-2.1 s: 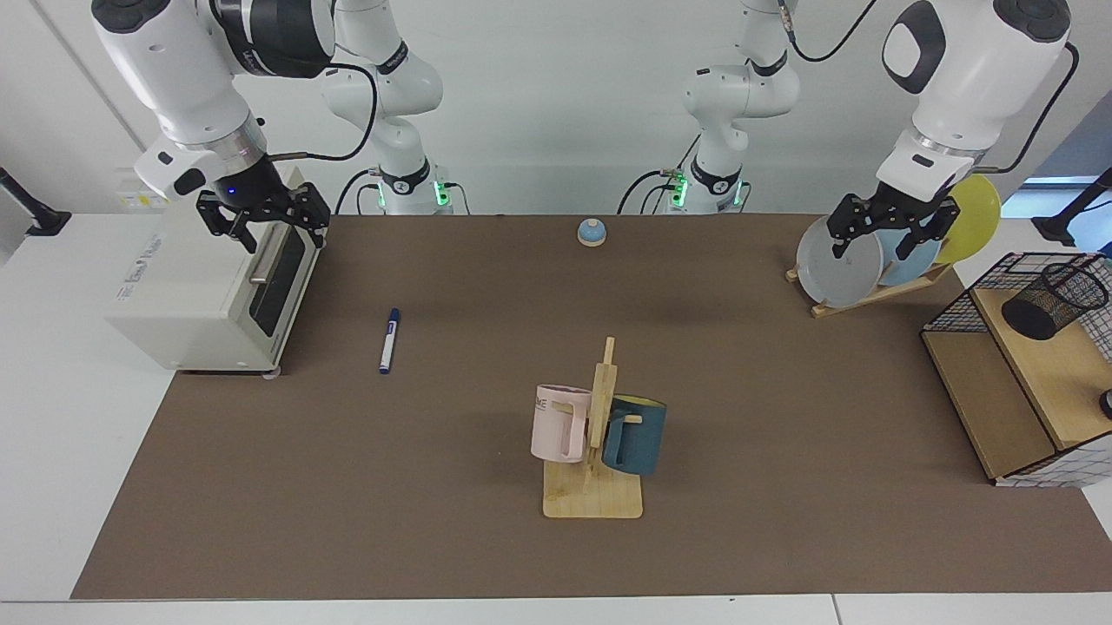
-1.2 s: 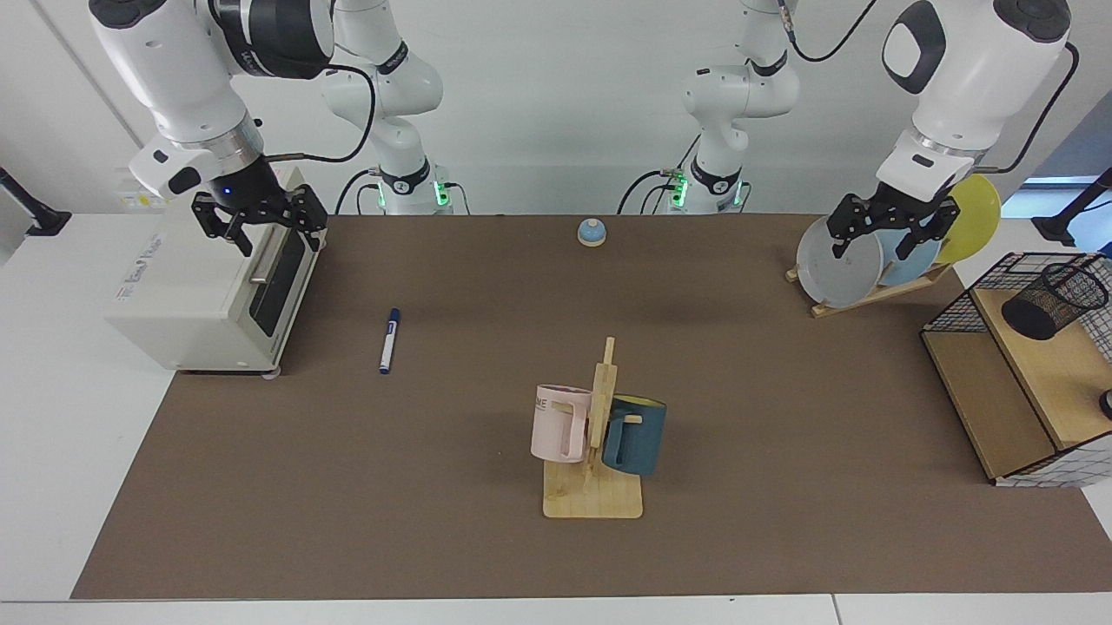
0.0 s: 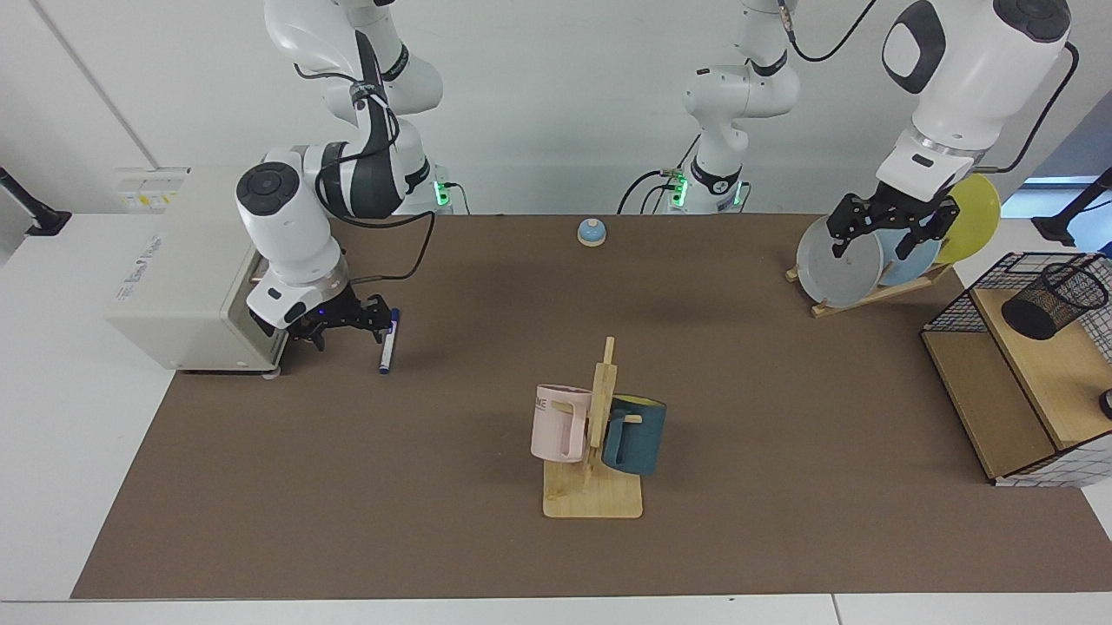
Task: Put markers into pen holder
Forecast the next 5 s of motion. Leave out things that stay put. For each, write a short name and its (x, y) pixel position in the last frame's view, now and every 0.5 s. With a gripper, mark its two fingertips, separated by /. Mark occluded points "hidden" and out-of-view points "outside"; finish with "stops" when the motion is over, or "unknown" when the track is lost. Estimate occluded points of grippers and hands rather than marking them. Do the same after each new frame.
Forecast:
white marker with blue cap: (389, 340) (389, 340) (389, 340) (389, 340) (387, 340) (411, 338) (472, 320) (556, 292) (627, 262) (654, 256) (670, 258)
robot's left gripper: (839, 255)/(899, 256) (839, 255)/(899, 256) (839, 255)/(899, 256) (839, 255)/(899, 256) (837, 253)/(897, 254) (833, 249)/(893, 251) (826, 247)/(886, 250) (779, 239)/(839, 253) (737, 233)/(787, 259) (725, 228)/(765, 270) (739, 229)/(767, 274)
robot's right gripper: (325, 347)/(378, 340) (344, 352)/(392, 348) (357, 358)/(403, 359) (363, 360)/(401, 361) (377, 362)/(389, 362) (398, 359)/(405, 361) (461, 338)/(468, 341) (541, 307)/(547, 312) (608, 276)/(613, 281) (628, 271)/(631, 278) (640, 272)/(642, 279)

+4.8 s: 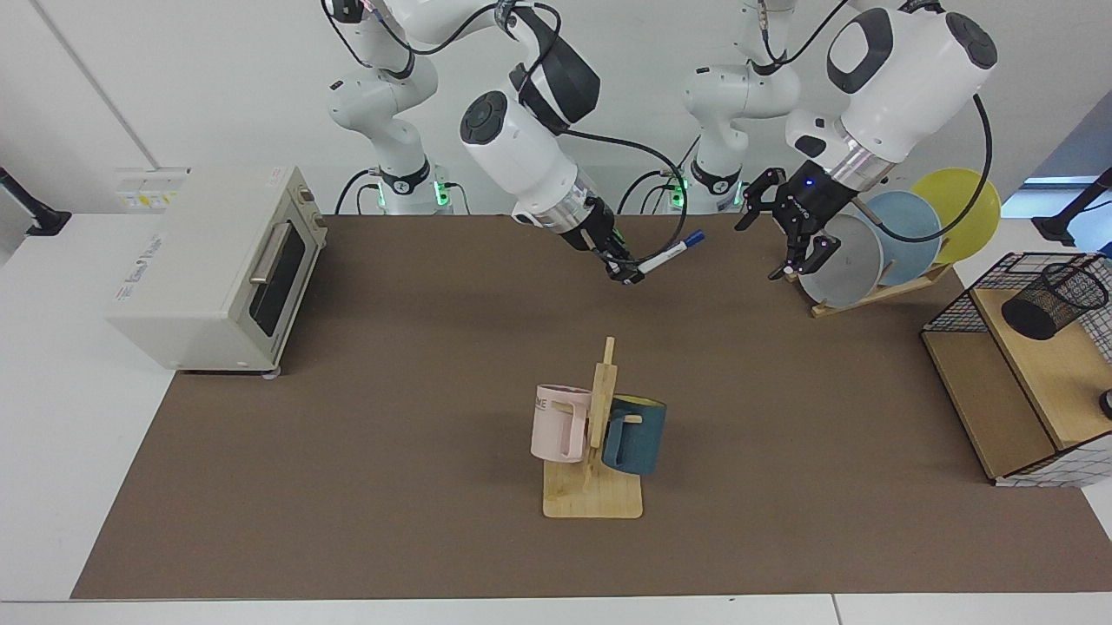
white marker with blue cap: (664, 255) (678, 262) (680, 261) (682, 259) (684, 259) (714, 264) (798, 281) (904, 289) (1002, 268) (1058, 256) (1099, 251)
robot's left gripper: (739, 232)/(772, 277) (718, 221)/(736, 264) (696, 222)/(708, 261) (700, 244)/(703, 256) (703, 246)/(704, 253) (730, 247)/(731, 255) (822, 261)/(827, 269) (926, 266)/(933, 273) (1040, 244)/(1046, 252) (1108, 209)/outside outside
robot's right gripper: (635, 272)/(638, 279) (648, 277)/(650, 284) (654, 274)/(656, 281) (656, 273)/(658, 280) (658, 271)/(660, 278) (645, 260)/(657, 293) (575, 259)/(610, 286) (461, 252)/(510, 267) (350, 260)/(407, 262) (284, 244)/(345, 240) (286, 244)/(347, 238)

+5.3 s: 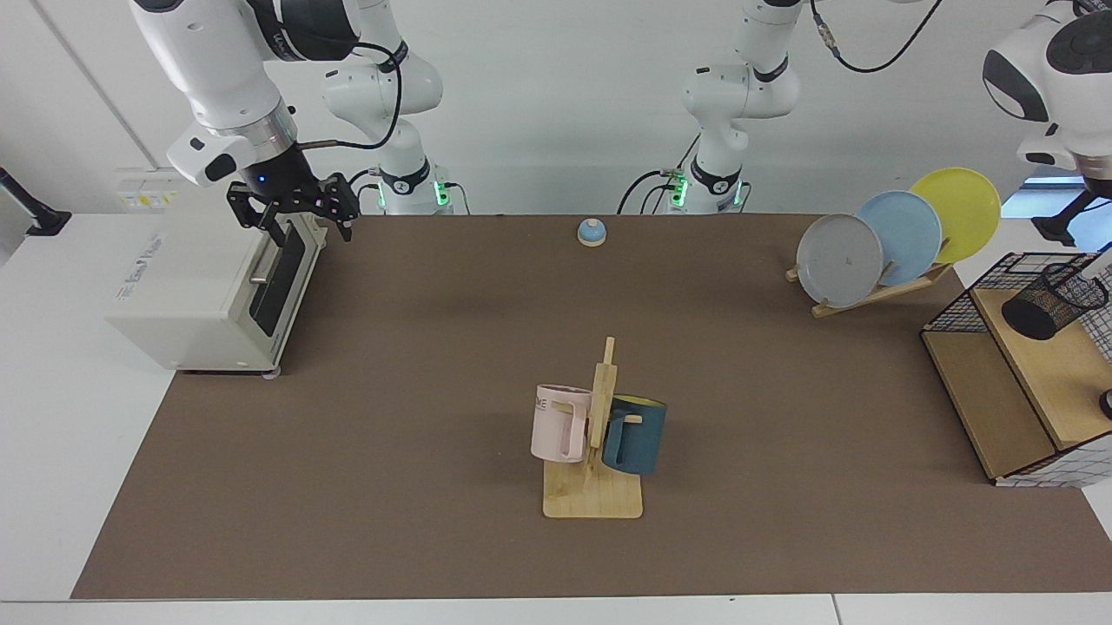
white marker with blue cap: (1107, 259) (1100, 267) (1095, 283) (1067, 295) (1055, 292) stops
robot's left gripper: outside outside outside (1106, 286)/outside (1105, 257)/outside (993, 292)/(1038, 336) (825, 308)/(878, 341) (783, 309)/(842, 329) (816, 318)/(882, 337) (826, 287)/(891, 286) (824, 261)/(881, 258)

